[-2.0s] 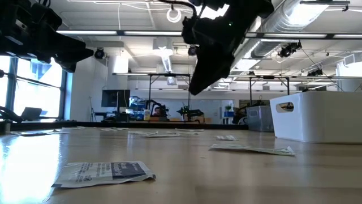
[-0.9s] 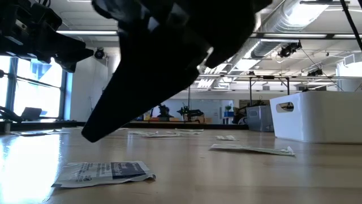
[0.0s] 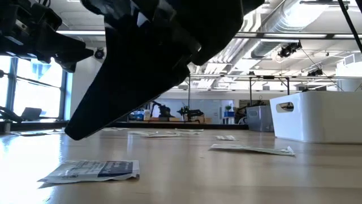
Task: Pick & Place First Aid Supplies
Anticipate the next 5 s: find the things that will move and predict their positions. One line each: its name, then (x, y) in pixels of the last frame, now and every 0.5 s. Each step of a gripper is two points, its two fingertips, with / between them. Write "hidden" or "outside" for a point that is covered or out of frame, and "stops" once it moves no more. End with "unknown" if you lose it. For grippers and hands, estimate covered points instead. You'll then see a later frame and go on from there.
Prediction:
white and navy wipe packet: (93, 171) (90, 171) (98, 162) (151, 105) (213, 76) (263, 74) (278, 90) hidden hidden hidden hidden
robot's right gripper: (72, 136)/(80, 134) (82, 173)/(88, 166) (96, 166)/(97, 165) (132, 100)/(132, 100) (210, 76)/(210, 76) (262, 67)/(262, 67) (274, 87)/(274, 87) (275, 103)/(275, 103) (271, 113)/(272, 113) (266, 106)/(272, 106) (241, 72)/(244, 74)

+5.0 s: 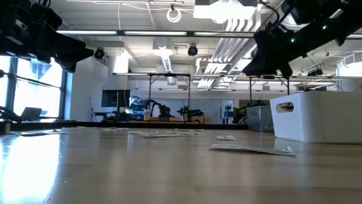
long wrapped bandage: (252, 150) (252, 150) (252, 150) (252, 150) (250, 148) (248, 147) (247, 146) (244, 93) (292, 78) hidden hidden
robot's right gripper: (241, 72)/(244, 74) (223, 51)/(223, 55) (218, 105)/(214, 105) (214, 129)/(211, 128) (216, 147)/(212, 145) (222, 151)/(220, 149) (220, 149)/(220, 149) (223, 80)/(223, 80) (274, 56)/(274, 56) (298, 110)/(298, 110) (280, 90)/(279, 89)

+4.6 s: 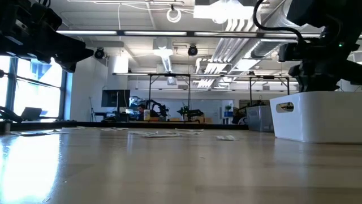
small white wrapped bandage: (226, 138) (226, 138) (226, 138) (226, 138) (224, 138) (222, 128) (245, 86) (313, 83) hidden hidden hidden
robot's right gripper: (298, 113)/(298, 113) (264, 73)/(263, 73) (220, 88)/(219, 88) (225, 132)/(224, 130) (224, 146)/(223, 144) (223, 141)/(223, 141) (241, 69)/(241, 69) (317, 78)/(317, 78) (322, 107)/(322, 107) (321, 108)/(324, 106) (239, 48)/(244, 51)

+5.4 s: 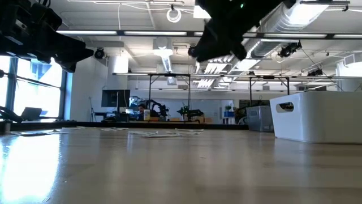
long wrapped bandage: (162, 136) (162, 136) (162, 136) (162, 136) (165, 134) (195, 112) (234, 79) hidden hidden hidden hidden
robot's right gripper: (192, 58)/(196, 61) (180, 115)/(185, 116) (176, 129)/(182, 130) (172, 136)/(177, 136) (174, 139)/(177, 139) (193, 109)/(193, 109) (268, 58)/(268, 58) (319, 83)/(319, 83) (333, 115)/(334, 115) (276, 63)/(282, 65) (196, 76)/(201, 80)

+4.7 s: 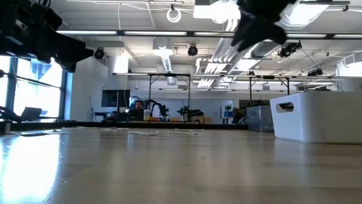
long wrapped bandage: (183, 133) (183, 133) (183, 133) (183, 133) (200, 121) (257, 88) (309, 63) hidden hidden hidden hidden
robot's right gripper: (231, 48)/(236, 52) (191, 104)/(197, 106) (195, 128)/(201, 129) (195, 136)/(198, 136) (203, 126)/(203, 126) (276, 69)/(276, 69) (320, 56)/(320, 56) (347, 106)/(347, 106) (300, 72)/(306, 74) (212, 56)/(218, 60) (190, 110)/(197, 111)

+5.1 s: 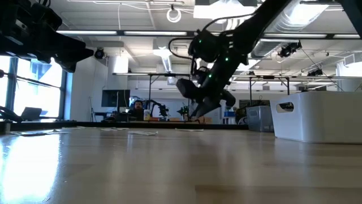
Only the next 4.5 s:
long wrapped bandage: (189, 130) (189, 129) (197, 130) (203, 132) (209, 134) (214, 135) (217, 135) (229, 123) (269, 75) hidden
robot's right gripper: (190, 115)/(196, 116) (194, 129)/(200, 130) (208, 134)/(213, 133) (219, 129)/(224, 129) (196, 126)/(200, 126) (196, 132)/(199, 130) (202, 139)/(204, 137) (203, 122)/(203, 122) (270, 58)/(270, 58) (322, 115)/(322, 115)

